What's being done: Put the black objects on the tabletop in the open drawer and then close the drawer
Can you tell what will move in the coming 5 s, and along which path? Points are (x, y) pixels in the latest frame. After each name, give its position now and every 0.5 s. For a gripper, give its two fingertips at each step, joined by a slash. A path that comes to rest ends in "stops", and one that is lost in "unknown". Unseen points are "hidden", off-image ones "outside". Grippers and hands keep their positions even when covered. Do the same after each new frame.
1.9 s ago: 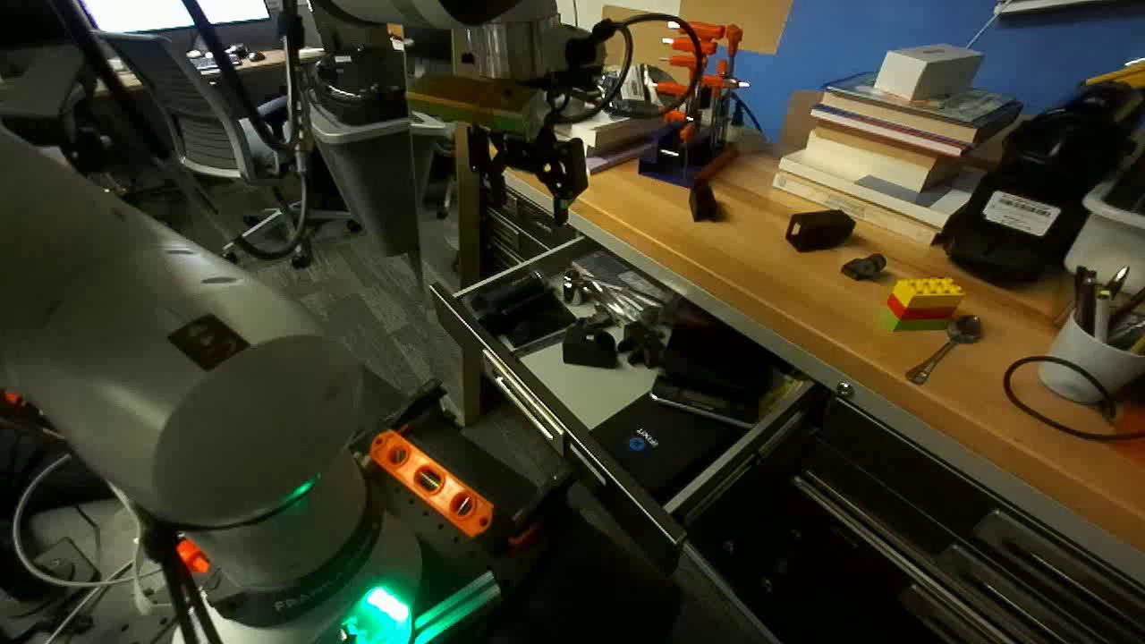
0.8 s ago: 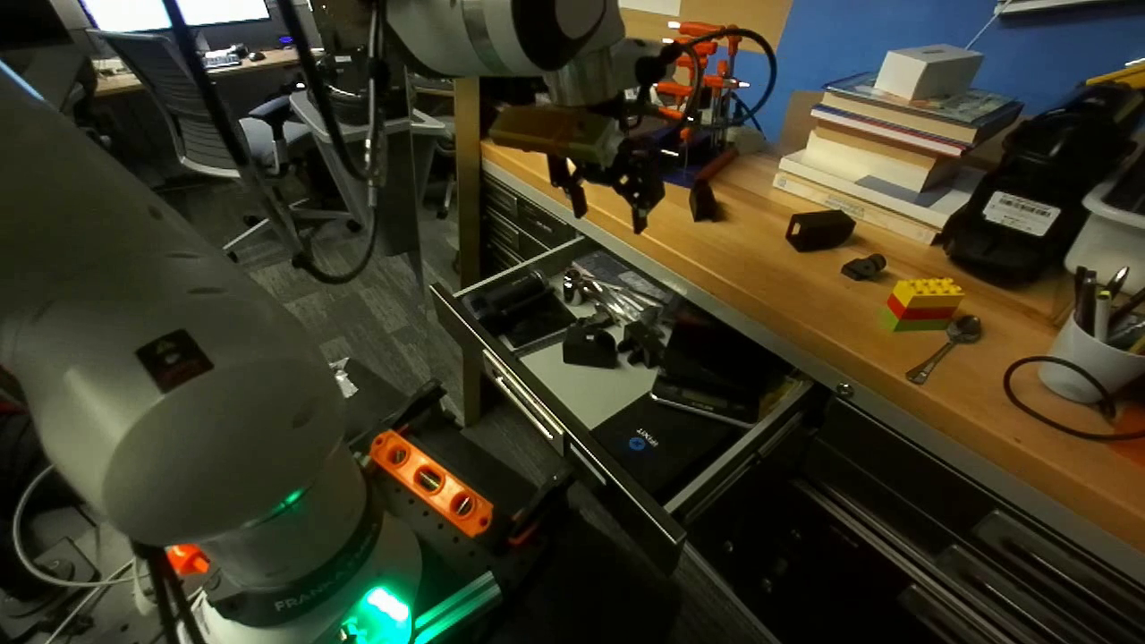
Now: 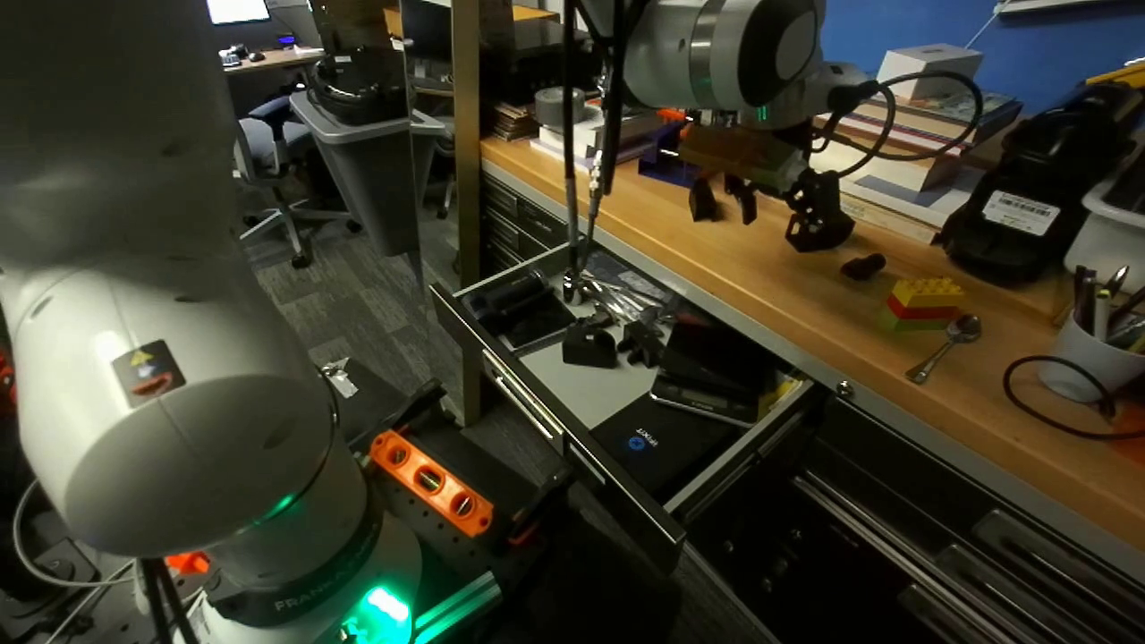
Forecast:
small black knob: (864, 267) (864, 267) (864, 267) (864, 267) (862, 267) (834, 258) (780, 265) (725, 273) (678, 296) (632, 320) (609, 331)
gripper: (807, 242)/(751, 223) (863, 258)/(808, 238) (888, 280)/(835, 255) (894, 278)/(843, 252) (877, 275)/(851, 262) (850, 269)/(825, 254) (794, 275)/(770, 260) (732, 287)/(708, 270) (666, 317)/(644, 300) (655, 327)/(633, 309) (701, 256)/(677, 240)

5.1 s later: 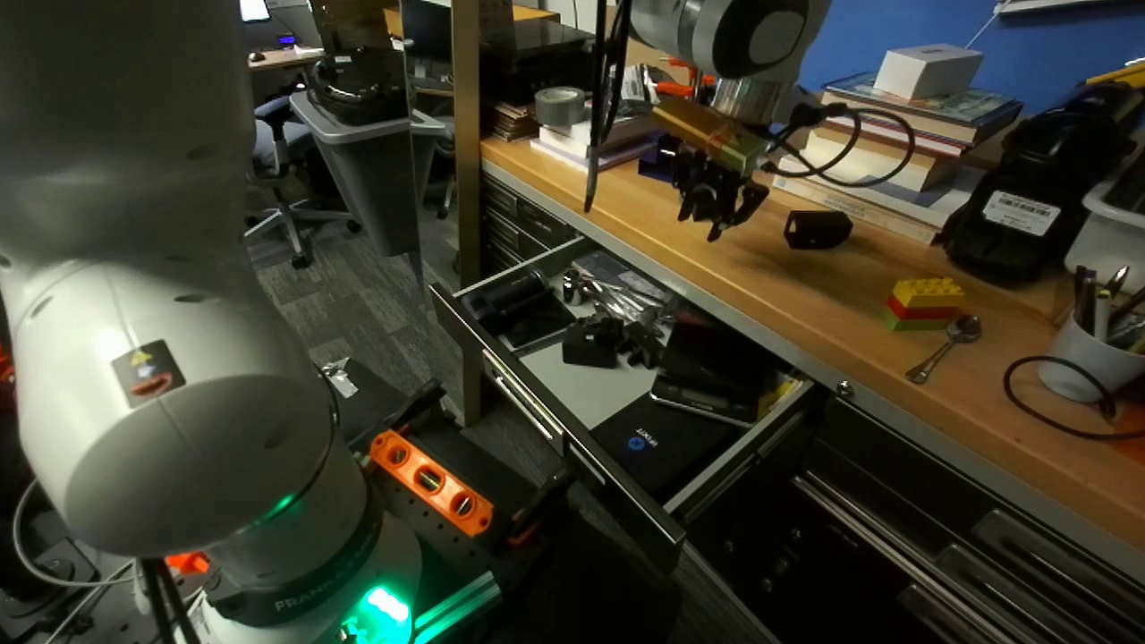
black rectangular block: (819, 229) (819, 229) (819, 229) (819, 229) (819, 229) (819, 229) (813, 227) (788, 219) (756, 221) (705, 252) (654, 282)
gripper: (711, 242)/(684, 224) (774, 183)/(730, 157) (791, 215)/(757, 191) (802, 235)/(777, 206) (805, 236)/(786, 204) (819, 238)/(800, 206) (824, 249)/(811, 226) (816, 246)/(805, 230) (762, 226)/(744, 211) (710, 243)/(687, 227) (661, 300)/(641, 283)

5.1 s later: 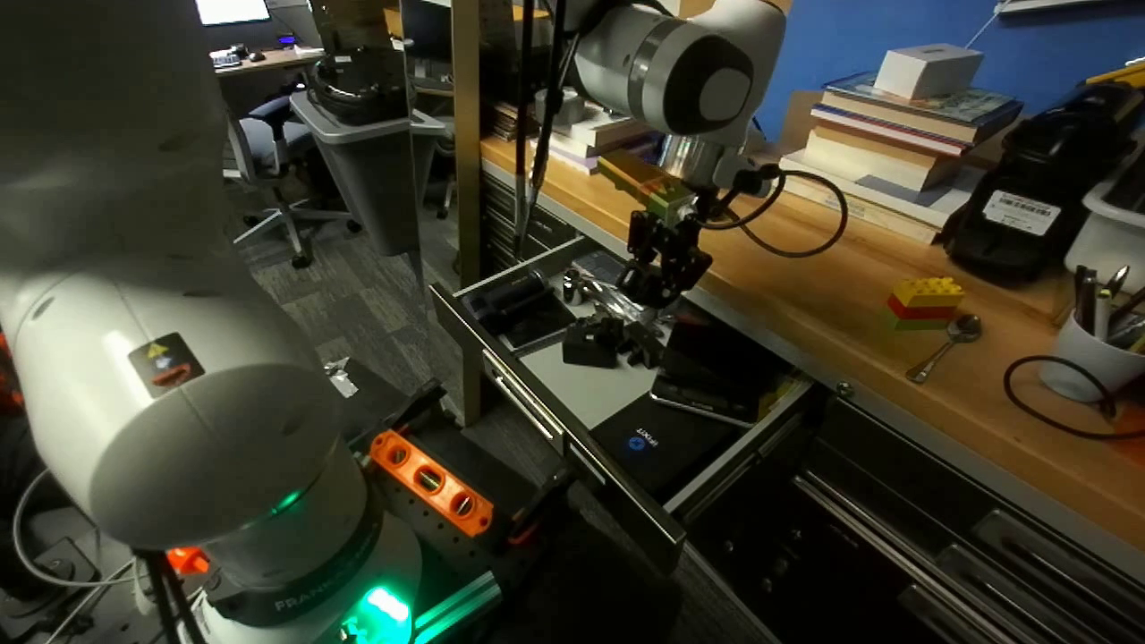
black rectangular block: (648, 286) (625, 318) (613, 339) (608, 355) (608, 378) stops
gripper: (659, 306)/(639, 289) (647, 340)/(629, 320) (605, 357)/(589, 335) (608, 369)/(594, 346) (615, 384)/(599, 360) (642, 375)/(612, 336) (694, 280)/(656, 247) (691, 223)/(658, 190) (675, 200)/(654, 167) (686, 200)/(673, 170) (700, 209)/(690, 183)

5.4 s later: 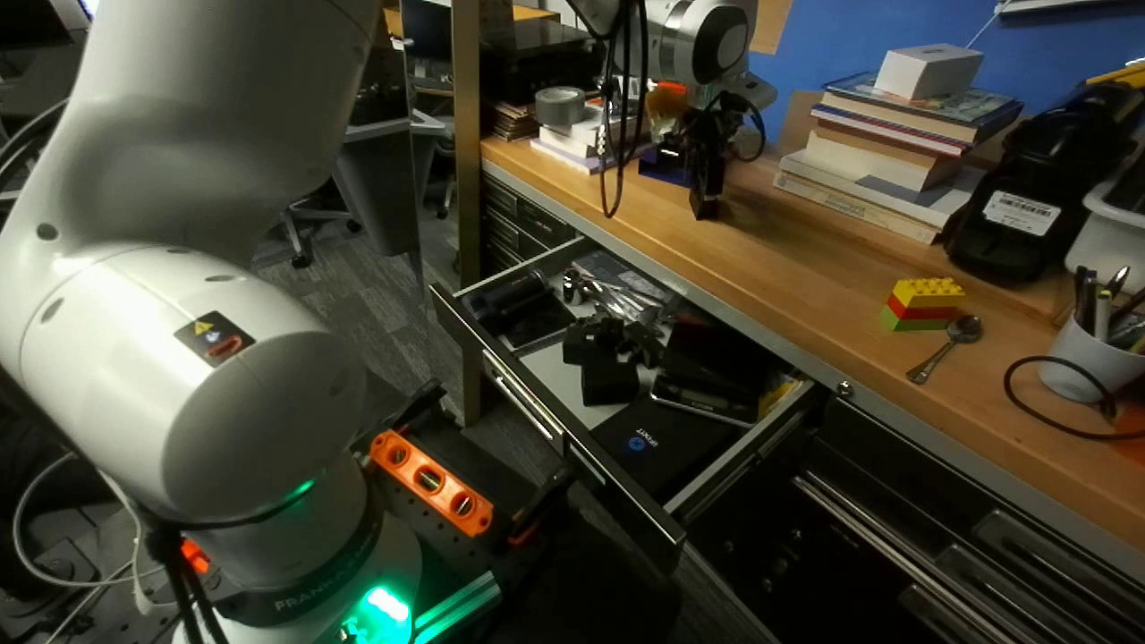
black angular block: (703, 202) (703, 202) (699, 207) (690, 220) (681, 233) (637, 267) (585, 307) (555, 329) (540, 330) (526, 331) (528, 349)
gripper: (708, 210)/(698, 186) (711, 215)/(701, 192) (710, 217)/(698, 198) (717, 226)/(695, 206) (710, 248)/(680, 222) (655, 296)/(624, 265) (606, 335)/(576, 301) (569, 359)/(539, 323) (544, 367)/(515, 330) (536, 359)/(506, 323) (542, 359)/(507, 318)

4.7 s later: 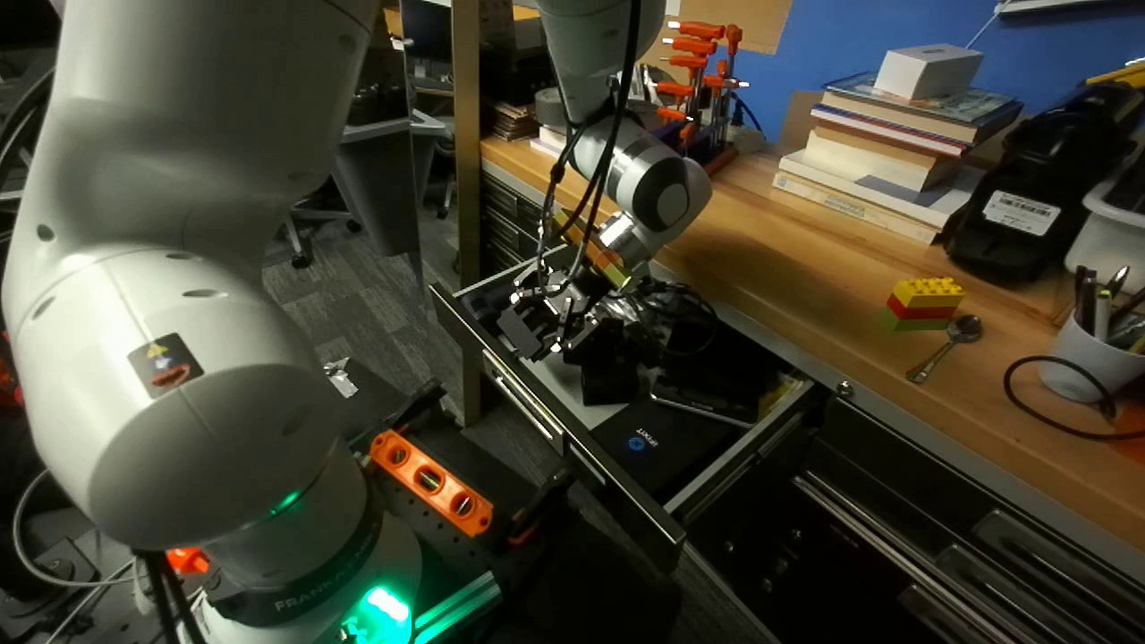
gripper: (536, 359)/(506, 323) (543, 358)/(509, 317) (578, 348)/(543, 310) (611, 346)/(580, 308) (650, 345)/(632, 306) (632, 358)/(637, 320) (605, 382)/(632, 347) (583, 411)/(630, 387) (537, 398)/(589, 384) (538, 398)/(592, 386) (532, 422)/(588, 415)

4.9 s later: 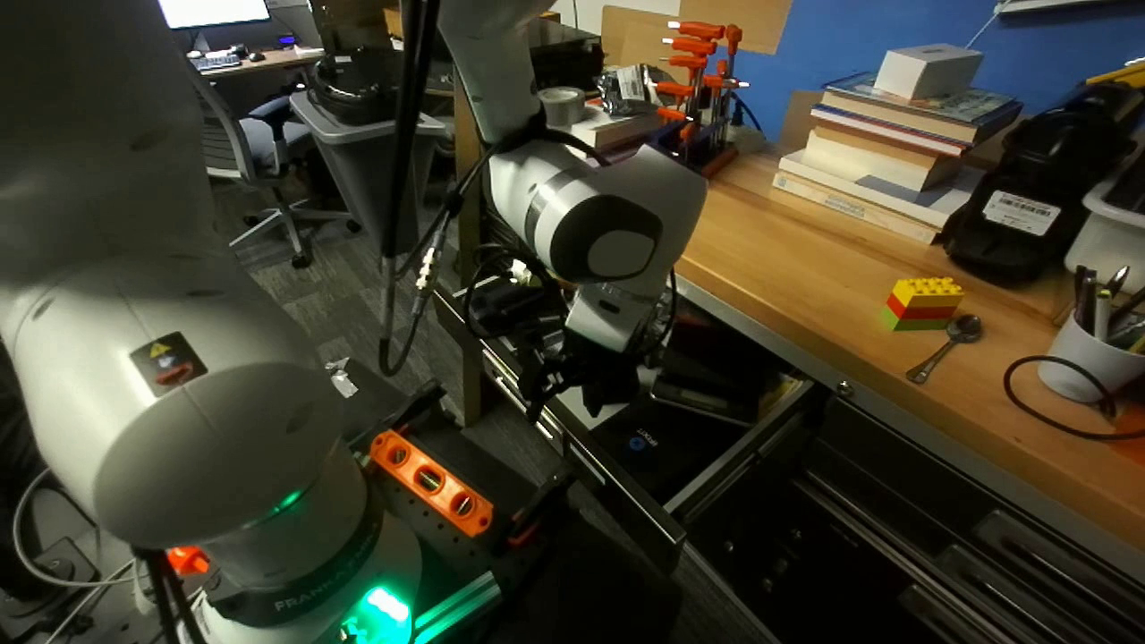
black metal drawer: (617, 377) (618, 377) (630, 372) (654, 359) (669, 352) (684, 346) (692, 342) stops
gripper: (534, 418)/(589, 411) (531, 438)/(586, 432) (570, 444)/(619, 423) (624, 417)/(665, 383) (675, 381)/(709, 342) (677, 379)/(709, 339) (676, 351)/(702, 305) (659, 356)/(686, 312) (627, 376)/(651, 342) (612, 366)/(629, 342) (587, 382)/(602, 362)

